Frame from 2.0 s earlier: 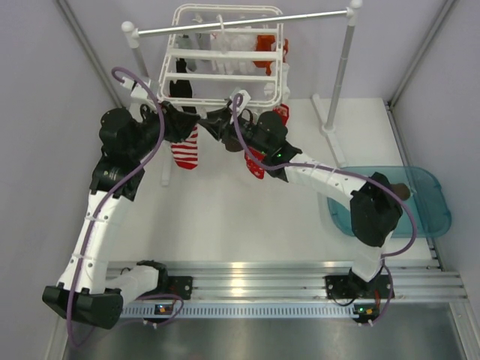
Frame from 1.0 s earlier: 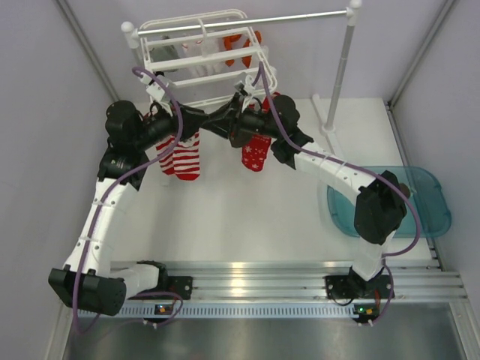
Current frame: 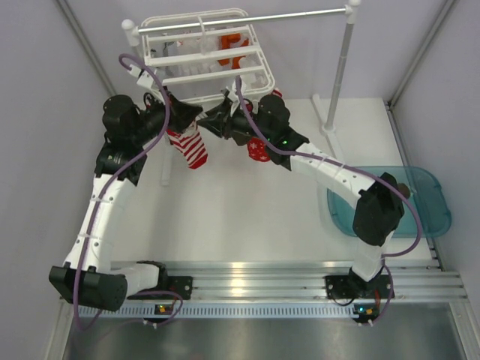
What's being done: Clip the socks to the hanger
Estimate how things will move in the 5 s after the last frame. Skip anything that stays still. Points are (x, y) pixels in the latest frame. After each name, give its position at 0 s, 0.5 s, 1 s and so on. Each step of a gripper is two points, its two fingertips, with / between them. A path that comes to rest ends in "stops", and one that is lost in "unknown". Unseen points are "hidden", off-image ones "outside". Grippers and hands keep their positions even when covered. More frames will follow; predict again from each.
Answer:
brown sock: (391, 191) (391, 191) (391, 191) (391, 191) (391, 191) (391, 191) (391, 191) (391, 191) (388, 191) (368, 187) (304, 172)
robot's left gripper: (201, 107)/(201, 107) (190, 107)/(200, 107) (188, 115)/(198, 113) (191, 112)/(200, 110) (196, 108)/(198, 107) stops
robot's right gripper: (197, 121)/(199, 117) (196, 123)/(198, 119) (194, 126)/(196, 122) (194, 125)/(196, 121) (194, 128)/(198, 119) (228, 160)/(236, 138) (355, 164)/(376, 155) (387, 193)/(402, 185) (376, 199)/(389, 189) (384, 189)/(384, 188) (312, 163)/(312, 162)

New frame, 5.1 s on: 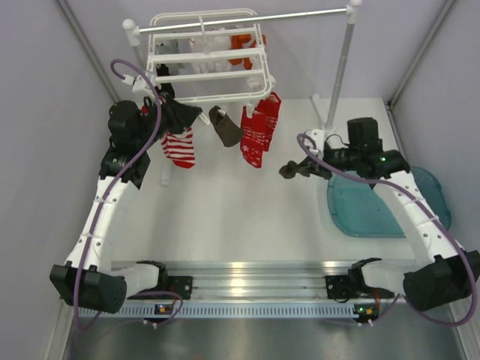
brown sock: (295, 169) (240, 158) (225, 141) (222, 139) (221, 138) (219, 136) (218, 136) (216, 134) (215, 134) (218, 125) (217, 125)
robot's left gripper: (198, 109)/(200, 109) (200, 110)/(202, 110) (203, 111)/(205, 111) (203, 112)/(206, 112) (204, 112)/(206, 112) (204, 112)/(207, 113) (204, 112)/(207, 113) (205, 113)/(207, 113) (204, 114)/(207, 115) (202, 120)/(215, 124) (191, 124)/(210, 133)
robot's right gripper: (298, 168)/(298, 167) (235, 144)/(235, 143) (229, 139)/(229, 138) (228, 140)/(228, 139) (226, 138)/(226, 138) (224, 136)/(224, 136) (223, 137)/(223, 136) (222, 136)/(222, 135) (221, 133)/(221, 133) (220, 127)/(220, 126) (226, 130)/(227, 128)

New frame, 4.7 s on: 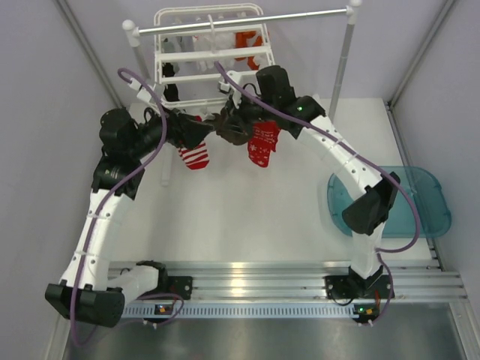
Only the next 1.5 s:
robot's left gripper: (195, 117)/(212, 125) (185, 128)/(206, 136) (177, 150)/(199, 155) (164, 171)/(190, 177)
robot's right gripper: (221, 127)/(221, 126) (229, 137)/(236, 124) (260, 158)/(274, 129) (316, 179)/(338, 157)

